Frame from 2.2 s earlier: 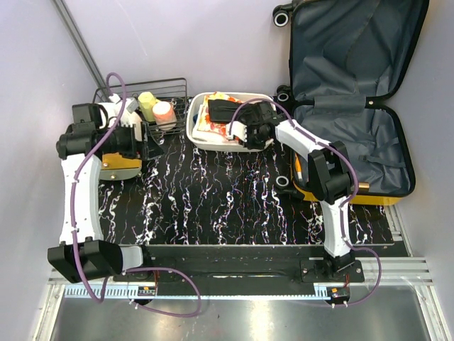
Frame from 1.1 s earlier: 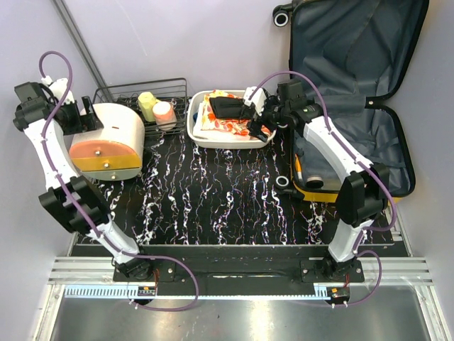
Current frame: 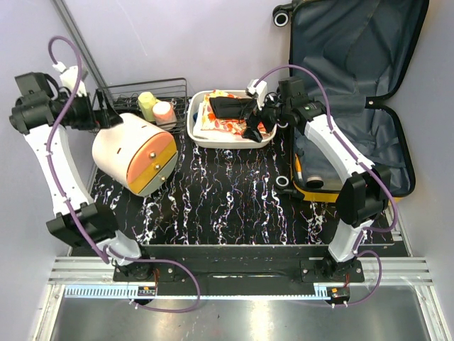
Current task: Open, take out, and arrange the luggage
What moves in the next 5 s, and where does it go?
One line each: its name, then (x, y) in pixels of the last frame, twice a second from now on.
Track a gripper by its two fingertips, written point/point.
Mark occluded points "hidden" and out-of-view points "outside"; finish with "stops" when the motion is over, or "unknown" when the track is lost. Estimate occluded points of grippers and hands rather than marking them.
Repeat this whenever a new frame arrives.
cream rounded drawer organizer: (135, 154) (135, 155) (156, 161) (172, 166) (175, 166) (171, 167) stops
robot's left gripper: (100, 121)/(122, 120) (107, 131)/(124, 128) (128, 152)/(141, 149) (146, 162)/(160, 160) (126, 124)/(144, 126) (144, 139)/(157, 137) (145, 143)/(159, 141) stops
robot's right gripper: (243, 136)/(253, 119) (233, 154)/(242, 142) (212, 163)/(219, 151) (227, 177)/(233, 162) (226, 179)/(228, 167) (204, 184)/(204, 172) (216, 195)/(217, 182) (209, 176)/(210, 166) (205, 177)/(206, 168) (206, 178)/(208, 173) (206, 179)/(209, 174)

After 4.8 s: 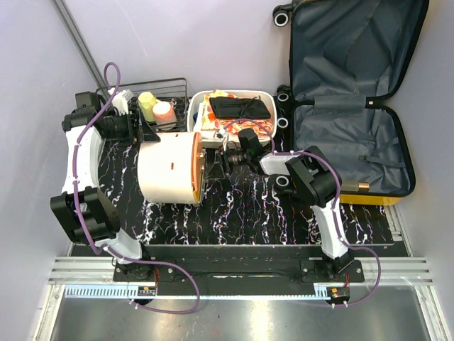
cream rounded drawer organizer: (170, 168) (170, 168) (173, 168) (176, 168) (180, 168) stops
orange tube with white cap: hidden hidden hidden hidden (299, 168) (299, 168) (302, 163) (295, 147) (251, 144) (232, 163) (213, 182)
robot's left gripper: (147, 141)/(160, 139) (148, 140)/(160, 138) (148, 140)/(161, 138) (147, 138)/(161, 136) (130, 120)/(147, 120) (129, 119)/(147, 119) (131, 121)/(148, 120) (131, 121)/(148, 120) (138, 133)/(153, 131) (139, 139)/(155, 137) (140, 144)/(155, 142)
robot's right gripper: (206, 178)/(209, 173) (206, 179)/(208, 176) (214, 178)/(215, 177) (232, 179)/(236, 174) (278, 132)/(288, 128) (299, 162)/(306, 161) (299, 168)/(300, 169) (310, 140)/(310, 140) (240, 154)/(240, 154) (218, 163)/(226, 165) (236, 167)/(242, 167)

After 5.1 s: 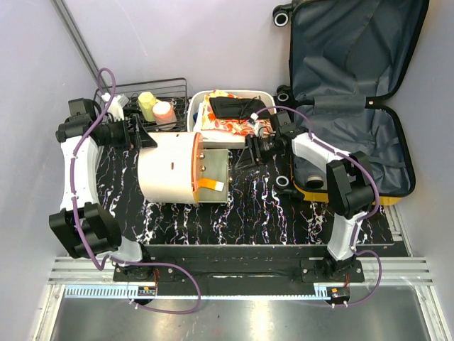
cream rounded drawer organizer: (180, 168) (177, 168) (173, 168) (172, 168) (172, 168) (172, 168) (171, 168) (170, 168) (170, 168) (171, 168) (176, 168)
orange tube with white cap: (210, 185) (201, 185) (196, 185) hidden hidden hidden hidden hidden hidden hidden hidden
robot's right gripper: (236, 169)/(241, 169) (220, 173)/(222, 173) (207, 169)/(208, 170) (203, 165)/(203, 165) (213, 159)/(213, 159) (212, 176)/(212, 176) (207, 174)/(208, 174) (210, 169)/(214, 166) (202, 167)/(205, 165) (202, 169)/(202, 168) (218, 169)/(218, 169)

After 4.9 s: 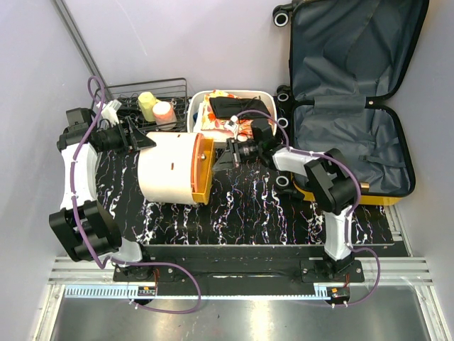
small round jar with black lid: hidden (314, 182) (314, 182) (314, 182) (312, 181) (310, 180) (309, 178) (311, 174) (290, 162) (245, 145) (217, 153)
robot's left gripper: (147, 148)/(156, 144) (145, 148)/(156, 143) (126, 124)/(144, 122) (128, 123)/(146, 121) (127, 123)/(146, 121) (128, 122)/(146, 121) (130, 122)/(147, 120) (131, 123)/(148, 121) (132, 123)/(148, 121) (134, 125)/(150, 123) (135, 128)/(151, 126)
robot's right gripper: (213, 169)/(214, 169) (228, 173)/(232, 171) (288, 142)/(301, 135) (309, 189)/(328, 185) (310, 186)/(318, 185) (310, 177)/(326, 172) (306, 179)/(321, 171) (307, 183)/(319, 177) (308, 155)/(320, 148) (247, 146)/(253, 136) (214, 161)/(218, 149)

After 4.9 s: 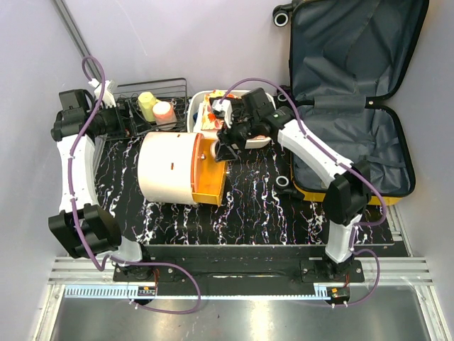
cream rounded drawer organizer: (182, 169) (182, 169) (182, 169) (181, 169) (172, 167) (166, 166) stops
small round jar with black lid: (218, 150) (211, 165) (209, 169) (207, 173) (204, 170) hidden hidden hidden hidden hidden hidden
robot's left gripper: (135, 129)/(151, 126) (136, 129)/(151, 127) (136, 129)/(151, 127) (139, 139)/(154, 137) (141, 144)/(156, 142) (142, 143)/(154, 141) (143, 143)/(155, 141) stops
robot's right gripper: (217, 159)/(220, 147) (212, 174)/(215, 160) (214, 164)/(219, 147) (238, 175)/(240, 168) (212, 172)/(214, 164) (198, 168)/(202, 161) (226, 148)/(235, 139) (322, 169)/(339, 165) (343, 196)/(357, 194) (342, 183)/(342, 183) (336, 166)/(349, 162)

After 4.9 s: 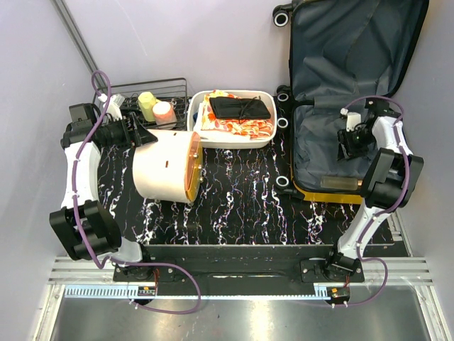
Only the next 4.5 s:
frosted bottle with gold cap: (344, 183) (345, 183) (345, 174) (347, 149) (338, 154) (332, 158) stops
robot's right gripper: (338, 161)/(346, 160) (335, 189)/(346, 179) (337, 185)/(339, 183) (340, 142)/(345, 137) (326, 154)/(331, 147) (279, 119)/(288, 111) (210, 146)/(212, 137) (197, 158)/(199, 149) (194, 160)/(195, 156) (199, 162)/(200, 159)

